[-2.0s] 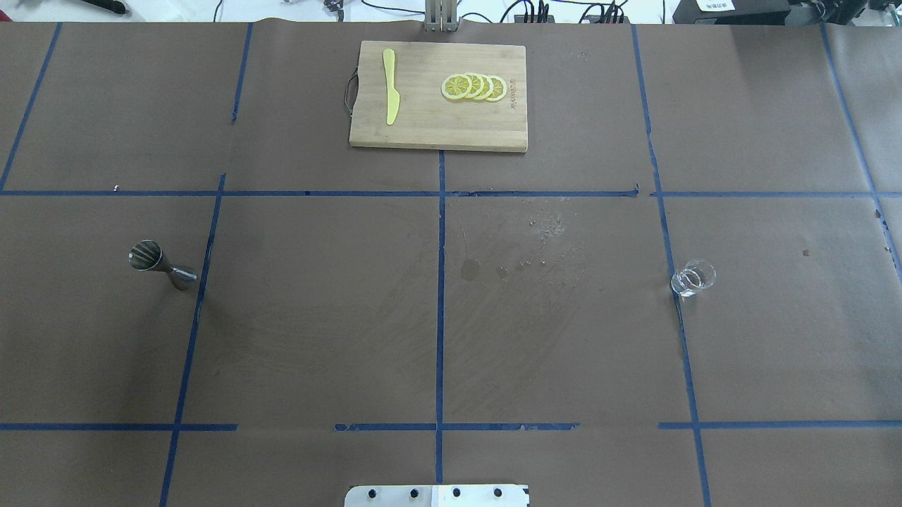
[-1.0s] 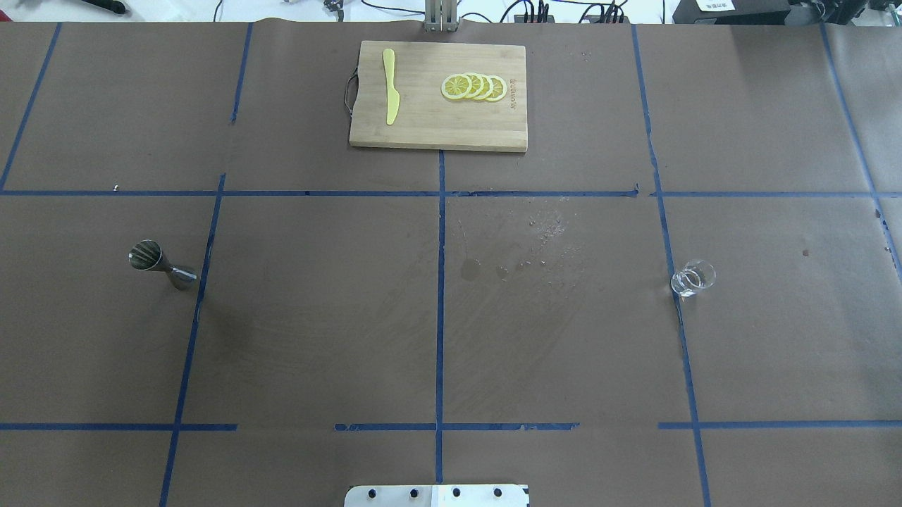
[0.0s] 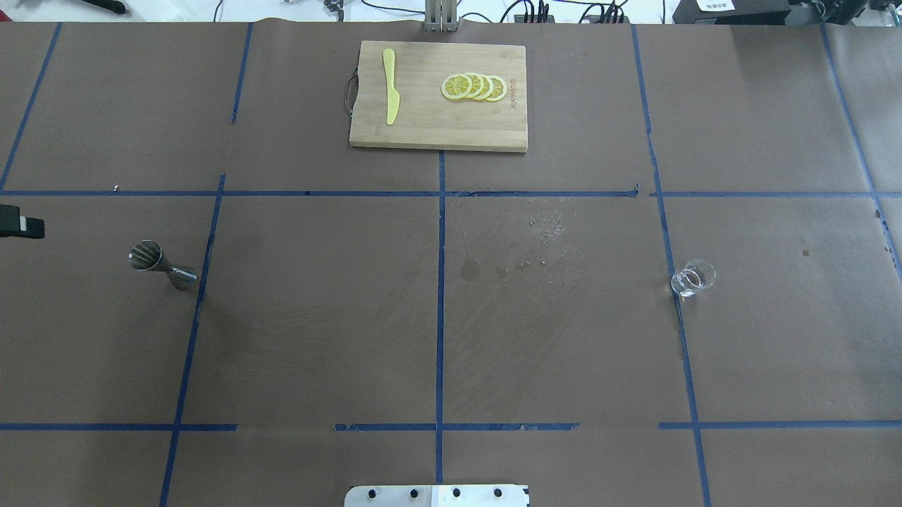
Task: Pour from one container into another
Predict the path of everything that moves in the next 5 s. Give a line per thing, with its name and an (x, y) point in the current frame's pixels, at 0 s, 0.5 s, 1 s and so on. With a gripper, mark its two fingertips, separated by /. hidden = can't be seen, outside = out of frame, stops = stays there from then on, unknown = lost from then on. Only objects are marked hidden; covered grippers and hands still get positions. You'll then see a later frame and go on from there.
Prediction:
robot's left gripper: outside/(45, 240) (73, 301)/(133, 286) (98, 321)/(157, 303) (110, 335)/(166, 317) (132, 314)/(184, 300) (140, 300)/(190, 290) (150, 297)/(202, 290) (147, 294)/(199, 287) (142, 286)/(194, 279) (134, 281)/(186, 273) (141, 272)/(192, 263)
robot's right gripper: outside outside outside outside outside outside outside (882, 203)/outside (861, 213)/outside (844, 235)/(901, 242) (842, 242)/(901, 248)

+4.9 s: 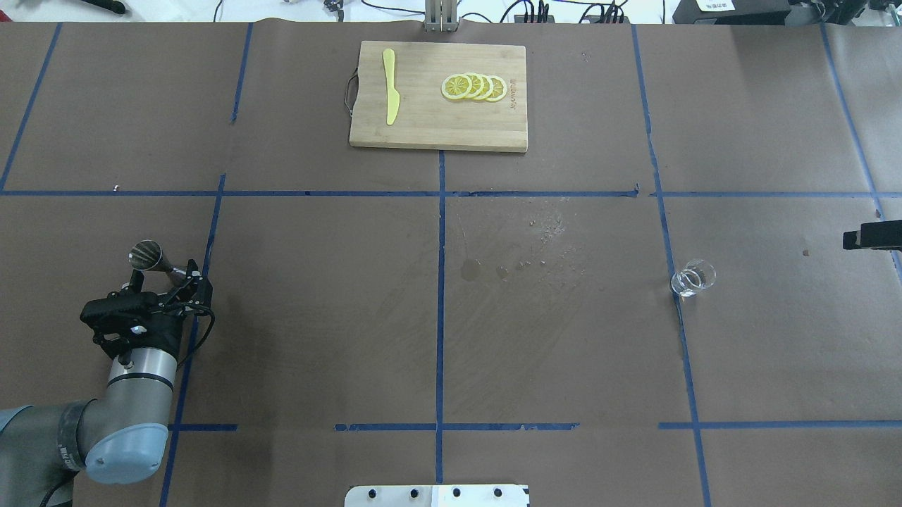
steel jigger: (162, 263) (162, 263) (162, 263) (162, 262) (162, 258) (168, 246) (179, 231) (189, 224) stops
robot's left gripper: (139, 275)/(190, 266) (141, 263)/(188, 254) (143, 260)/(182, 253) (153, 257)/(174, 254) (159, 255)/(172, 253) (166, 243)/(180, 241) (183, 225)/(197, 224) (200, 220)/(213, 220) stops
robot's right gripper: (843, 241)/(901, 247) (842, 244)/(901, 250) (840, 247)/(900, 252) (837, 250)/(897, 255) (837, 250)/(897, 254) (831, 256)/(892, 257) (796, 267)/(856, 266) (732, 277)/(791, 273) (701, 282)/(760, 277) (676, 281)/(733, 276) (663, 278)/(718, 273)

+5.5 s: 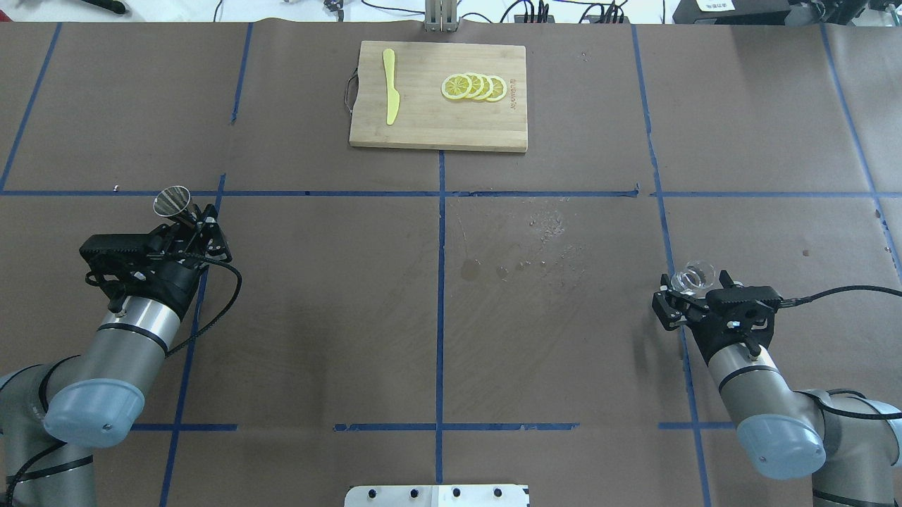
steel jigger: (186, 215) (186, 214) (186, 214) (186, 215) (186, 215) (186, 215) (186, 215) (186, 215) (186, 215) (186, 215) (229, 215)
small clear glass cup: (693, 279) (693, 279) (693, 279) (693, 279) (693, 279) (693, 279) (693, 279) (693, 279) (693, 279) (691, 277) (685, 261)
robot's right gripper: (662, 277)/(716, 274) (656, 277)/(709, 273) (657, 275)/(710, 272) (656, 275)/(709, 272) (657, 275)/(709, 272) (661, 268)/(714, 265) (662, 268)/(715, 266) (661, 270)/(713, 268) (662, 270)/(709, 268) (668, 267)/(696, 266) (665, 255)/(693, 253)

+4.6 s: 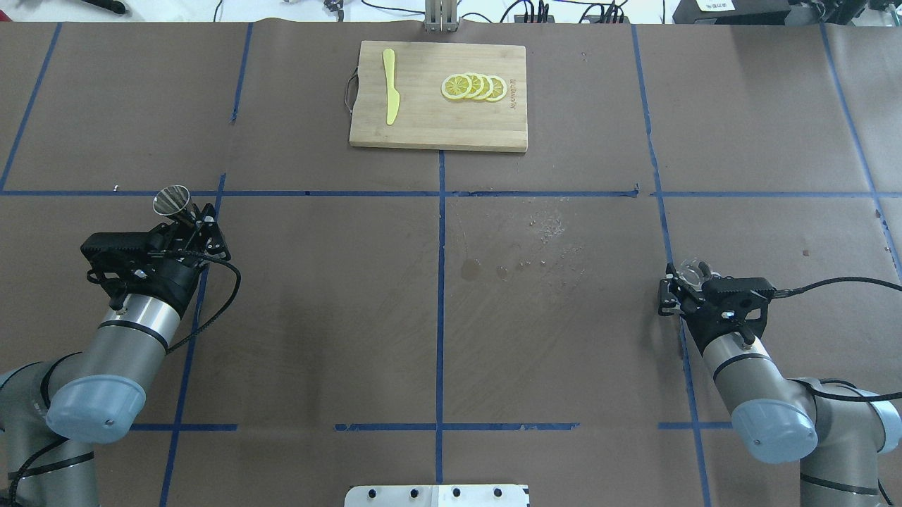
steel jigger: (186, 215) (243, 215) (300, 214) (357, 215) (417, 223) (462, 233) (478, 240) (483, 241) (495, 236) (507, 232) (514, 229)
small clear glass cup: (691, 276) (683, 256) (675, 237) (666, 217) (638, 203) (615, 194) (610, 185) (600, 181) (591, 182) (581, 183) (573, 182)
robot's left gripper: (196, 211)/(209, 210) (209, 210)/(223, 210) (300, 210)/(312, 211) (361, 213)/(373, 217) (424, 221)/(436, 227) (464, 238)/(475, 246) (481, 246)/(492, 254) (482, 251)/(492, 258) (495, 245)/(506, 253) (508, 239)/(518, 247) (516, 237)/(526, 244)
robot's right gripper: (667, 267)/(695, 265) (664, 250)/(693, 248) (657, 236)/(686, 230) (642, 213)/(671, 205) (612, 197)/(641, 185) (591, 195)/(620, 179) (585, 188)/(614, 169) (576, 185)/(604, 163) (563, 183)/(591, 160) (560, 187)/(587, 163) (558, 189)/(584, 164)

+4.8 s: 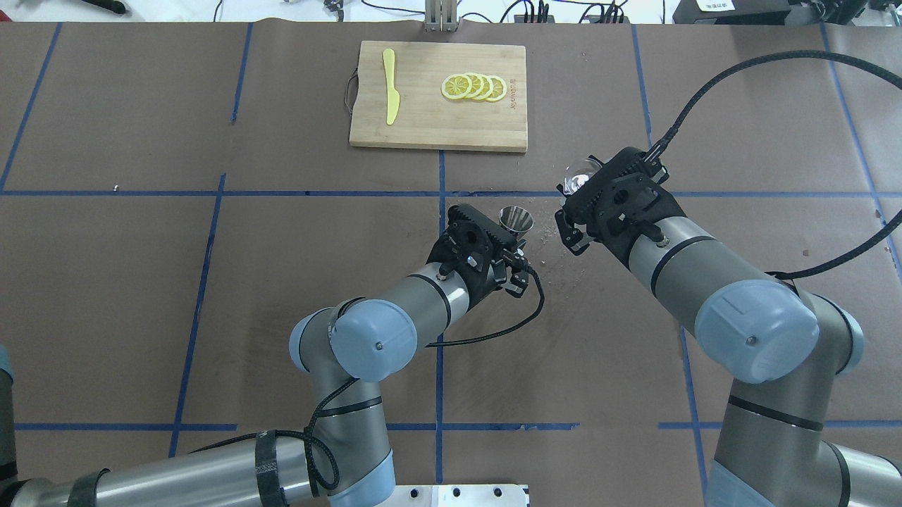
small clear glass cup: (576, 183) (570, 181) (563, 179) (558, 178) (555, 178) (553, 179) (553, 179) (554, 179) (555, 177) (552, 174) (547, 170)
robot's right gripper: (559, 188)/(586, 163) (551, 189)/(577, 163) (543, 186)/(567, 159) (543, 186)/(566, 158) (540, 184)/(561, 154) (537, 186)/(556, 155) (540, 187)/(556, 157) (544, 185)/(558, 154) (548, 182)/(560, 151) (545, 176)/(557, 145) (543, 172)/(554, 140)

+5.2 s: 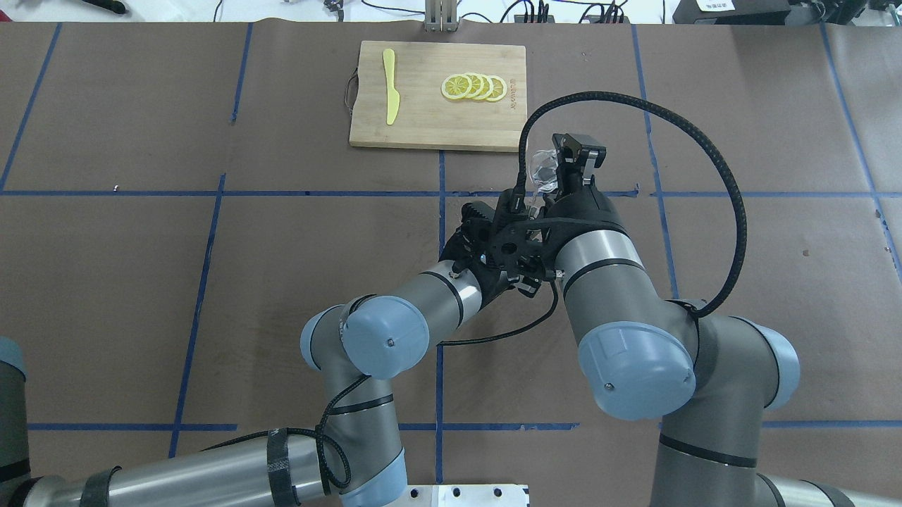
steel jigger: (524, 223) (524, 223) (524, 223) hidden hidden (512, 204) (498, 194) (457, 163) (373, 141) (289, 128) (240, 120)
small clear glass cup: (545, 169) (545, 169) (546, 166) (551, 160) (558, 153) (588, 133) (611, 127) (626, 131) (649, 147) (681, 159) (696, 166)
robot's left gripper: (525, 237)/(535, 245) (525, 237)/(535, 244) (526, 236)/(536, 244) (525, 234)/(536, 242) (522, 221)/(533, 229) (517, 213)/(527, 221) (503, 203)/(514, 211) (461, 172)/(472, 179) (375, 146)/(386, 151) (292, 135)/(304, 139) (221, 136)/(234, 137)
robot's right gripper: (544, 172)/(555, 140) (545, 171)/(555, 139) (540, 170)/(553, 138) (538, 168)/(555, 137) (545, 158)/(566, 128) (569, 134)/(597, 106) (593, 130)/(629, 112) (601, 124)/(638, 118) (608, 142)/(643, 143) (650, 158)/(684, 163) (677, 169)/(709, 175)

